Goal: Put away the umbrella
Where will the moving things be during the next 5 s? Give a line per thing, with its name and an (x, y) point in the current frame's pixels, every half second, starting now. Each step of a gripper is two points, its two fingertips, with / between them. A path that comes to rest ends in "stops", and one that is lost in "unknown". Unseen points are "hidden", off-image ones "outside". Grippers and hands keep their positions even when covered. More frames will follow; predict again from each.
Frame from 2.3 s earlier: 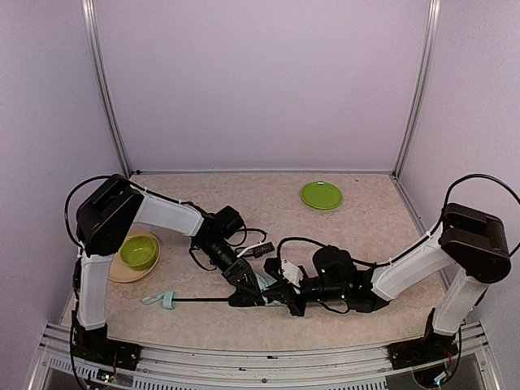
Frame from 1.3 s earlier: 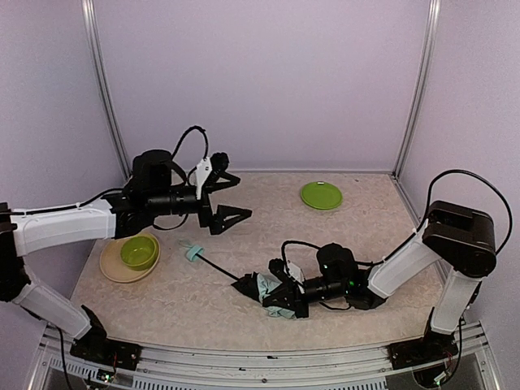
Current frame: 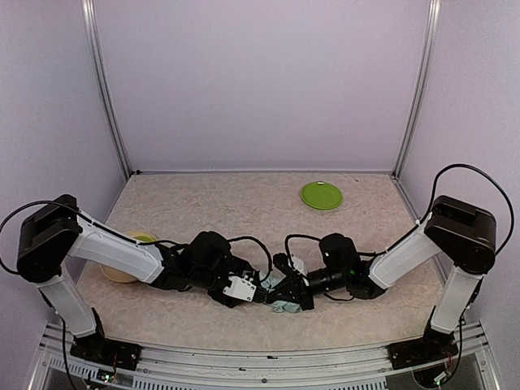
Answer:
robot's left gripper: (253, 271)/(245, 297) (258, 280)/(258, 282) (259, 286)/(259, 288) (254, 288)/(255, 288) (251, 288)/(252, 289) (256, 289)/(257, 290) stops
robot's right gripper: (270, 295)/(270, 295) (270, 282)/(270, 282) (276, 271)/(276, 271) (271, 276)/(271, 276) (269, 294)/(270, 294) (272, 298)/(275, 291) (282, 306)/(285, 296) (289, 298)/(292, 291) (295, 265)/(303, 263) (283, 256)/(296, 258) (279, 271)/(291, 270)

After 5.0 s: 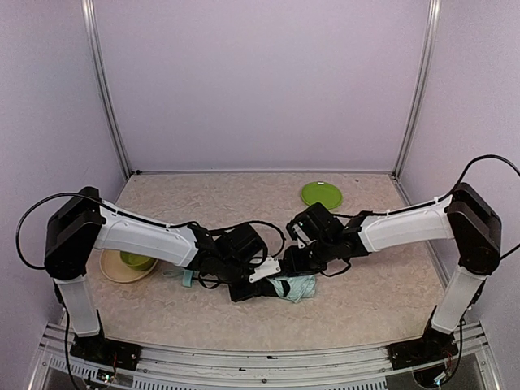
mint green folding umbrella: (252, 284) (251, 285) (250, 285) (249, 286) (251, 287) (254, 293) (245, 282) (244, 279) (245, 287) (245, 292) (237, 289)
robot's left gripper: (258, 290)/(258, 292) (256, 291)/(257, 293) (255, 292)/(255, 294) (255, 293)/(255, 294) (254, 293)/(255, 294) (259, 299)/(259, 300) (253, 289)/(253, 290) (252, 288)/(253, 289) (252, 298)/(253, 299) (252, 303)/(252, 304) (246, 297)/(249, 304)
robot's right gripper: (279, 271)/(291, 270) (277, 271)/(290, 270) (274, 269)/(287, 268) (273, 272)/(281, 271) (271, 277)/(271, 277) (274, 282)/(274, 282) (279, 296)/(279, 296) (279, 282)/(283, 281) (292, 275)/(300, 253) (285, 309)/(283, 280) (275, 299)/(274, 289)

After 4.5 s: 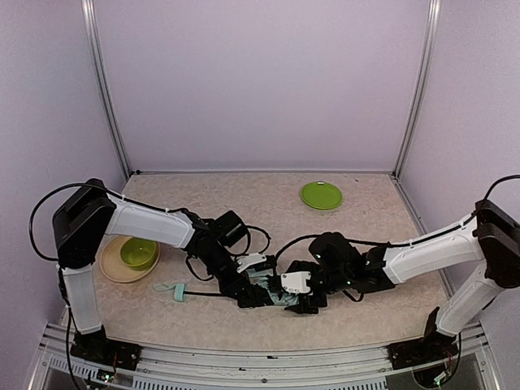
mint green folding umbrella: (245, 292) (237, 289) (232, 290) (228, 296) (226, 301) (226, 298) (222, 290) (219, 274) (228, 255) (236, 241) (237, 238)
robot's left gripper: (252, 303)/(252, 304) (247, 299)/(250, 304) (214, 244)/(225, 268) (237, 288)/(234, 322) (249, 293)/(244, 324) (252, 298)/(249, 312) (251, 298)/(250, 305) (239, 265)/(242, 271) (252, 236)/(256, 242) (259, 220)/(263, 227) (260, 224)/(264, 231)
robot's right gripper: (286, 309)/(283, 279) (276, 299)/(276, 289) (266, 296)/(267, 288) (264, 308)/(265, 303) (261, 307)/(262, 303) (264, 301)/(265, 298) (282, 279)/(286, 273) (297, 260)/(302, 249) (280, 261)/(284, 246) (278, 263)/(281, 243) (277, 264)/(277, 256)

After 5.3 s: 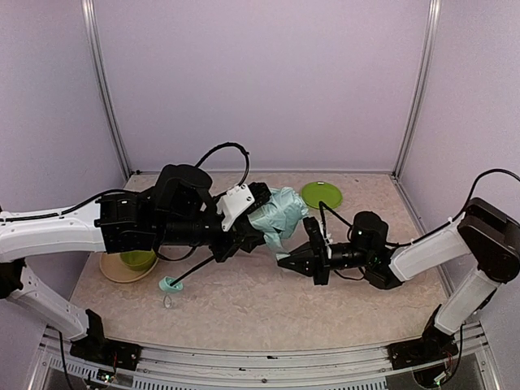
mint green folding umbrella: (236, 241) (223, 240) (218, 236) (229, 237) (239, 247) (242, 279) (240, 309) (238, 324) (234, 334) (232, 332) (230, 332)
robot's left gripper: (256, 225)/(260, 232) (233, 230)/(237, 235) (233, 215)/(237, 219) (242, 207)/(245, 210) (259, 231)/(259, 238) (266, 278)/(266, 285) (274, 321)/(273, 326) (263, 341)/(262, 345) (262, 340)/(261, 343) (258, 336)/(258, 338) (258, 336)/(258, 338)
robot's right gripper: (278, 263)/(278, 263) (303, 255)/(303, 255) (294, 271)/(294, 270) (283, 262)/(283, 262) (269, 208)/(269, 208) (271, 236)/(271, 235) (292, 288)/(292, 287) (303, 263)/(306, 259) (303, 260)/(312, 255) (297, 335)/(298, 307) (289, 348)/(282, 316)

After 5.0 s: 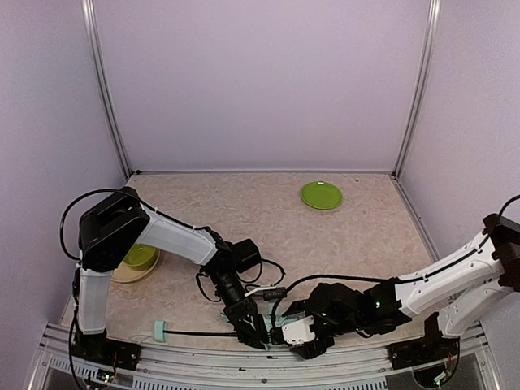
mint green folding umbrella: (231, 331) (226, 333) (220, 335) (212, 331) (205, 327) (206, 323) (213, 317) (205, 294) (209, 263) (213, 256) (217, 257)
robot's left gripper: (258, 336)/(258, 337) (252, 334)/(253, 337) (237, 284)/(243, 308) (219, 255)/(223, 297) (237, 316)/(228, 355) (238, 314)/(232, 345) (243, 320)/(242, 330) (233, 288)/(236, 298) (241, 234)/(245, 246) (245, 238)/(249, 251) (246, 242)/(246, 259)
robot's right gripper: (291, 349)/(284, 316) (275, 335)/(273, 323) (272, 337)/(270, 325) (264, 339)/(263, 328) (255, 338)/(255, 330) (257, 334)/(257, 327) (263, 330)/(264, 324) (288, 295)/(290, 277) (288, 267)/(292, 249) (292, 276)/(296, 258) (296, 291)/(290, 261)

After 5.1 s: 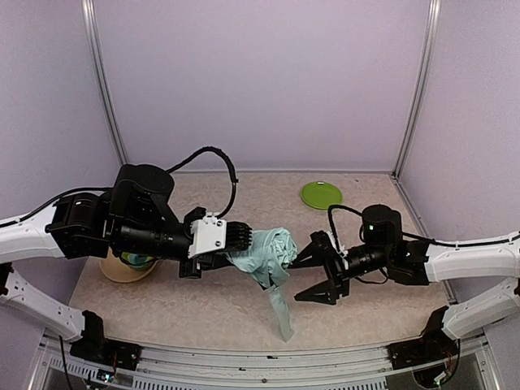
mint green folding umbrella: (218, 258) (225, 248) (229, 246) (239, 249) (241, 249) (237, 263) (239, 261) (233, 245) (215, 220) (203, 211) (202, 208)
robot's left gripper: (246, 244)/(245, 260) (252, 229)/(251, 247) (251, 224)/(251, 242) (275, 238)/(272, 255) (272, 251)/(272, 264) (269, 261)/(270, 270) (270, 260)/(271, 268) (260, 226)/(265, 234) (238, 206)/(243, 218) (232, 194)/(236, 206) (233, 189)/(238, 201)
robot's right gripper: (296, 298)/(287, 267) (279, 315)/(272, 291) (276, 309)/(276, 307) (253, 218)/(253, 217) (256, 162)/(256, 161) (276, 194)/(276, 193) (278, 229)/(278, 229) (268, 240)/(268, 240) (252, 226)/(253, 224) (256, 232)/(258, 222) (268, 251)/(273, 233)

